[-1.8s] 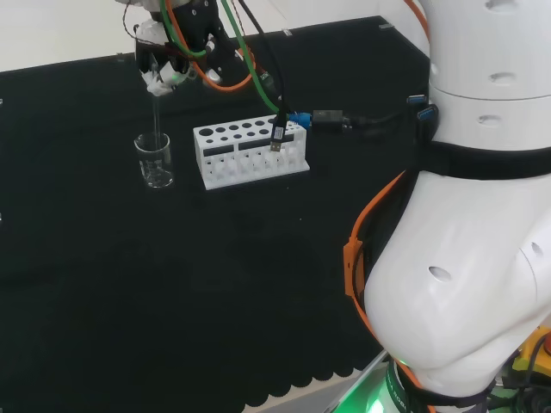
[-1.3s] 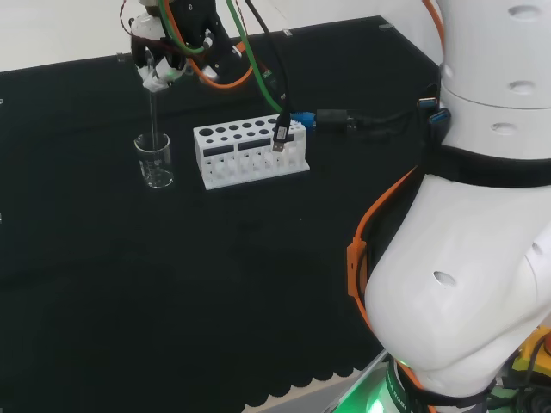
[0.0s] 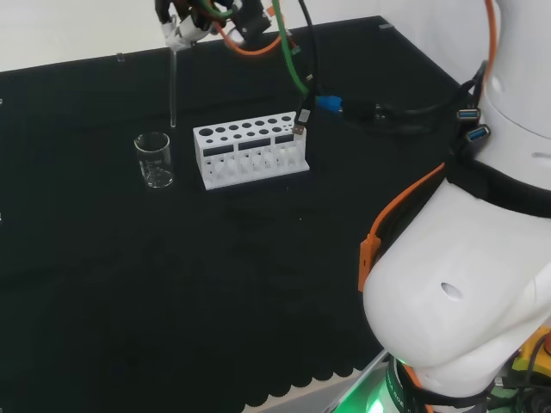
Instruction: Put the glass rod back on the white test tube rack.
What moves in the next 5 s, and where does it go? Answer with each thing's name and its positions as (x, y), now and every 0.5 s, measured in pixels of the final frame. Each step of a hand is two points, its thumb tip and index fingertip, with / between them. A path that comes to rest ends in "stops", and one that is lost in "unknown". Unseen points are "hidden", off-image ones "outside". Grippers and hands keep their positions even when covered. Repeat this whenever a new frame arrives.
clear glass rod: (173, 71) (201, 69) (215, 74) (214, 76) (211, 79) (209, 83) (209, 86) (211, 86) stops
five-fingered robot hand: (173, 45)/(169, 32) (203, 43)/(199, 30) (217, 49)/(212, 35) (216, 52)/(212, 38) (212, 55)/(209, 41) (209, 58)/(205, 45) (209, 62)/(205, 49) (212, 63)/(208, 50) stops

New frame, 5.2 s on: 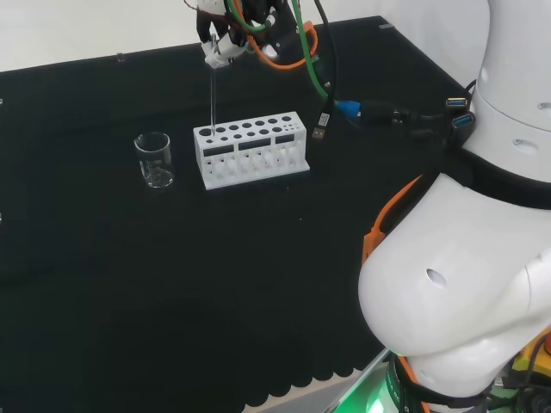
clear glass rod: (214, 85) (209, 87) (207, 89) (207, 96) (207, 103) (207, 107) (207, 113) stops
five-fingered robot hand: (212, 63)/(208, 50) (207, 64)/(203, 51) (205, 66)/(200, 53) (205, 71)/(201, 59) (205, 79)/(201, 67) (203, 82)/(200, 70) (204, 88)/(200, 77) (203, 89)/(200, 78) (198, 87)/(194, 76) (199, 87)/(195, 76) (205, 89)/(201, 79)

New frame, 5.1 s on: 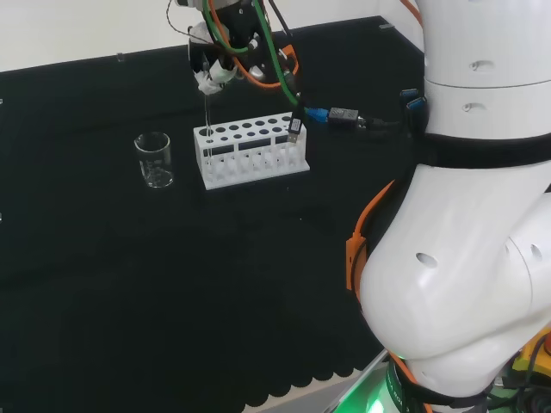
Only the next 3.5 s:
five-fingered robot hand: (206, 89)/(202, 79) (206, 87)/(201, 76) (208, 88)/(186, 59) (213, 79)/(191, 47) (218, 70)/(198, 37) (225, 64)/(205, 28) (232, 57)/(216, 22) (242, 51)/(229, 15)

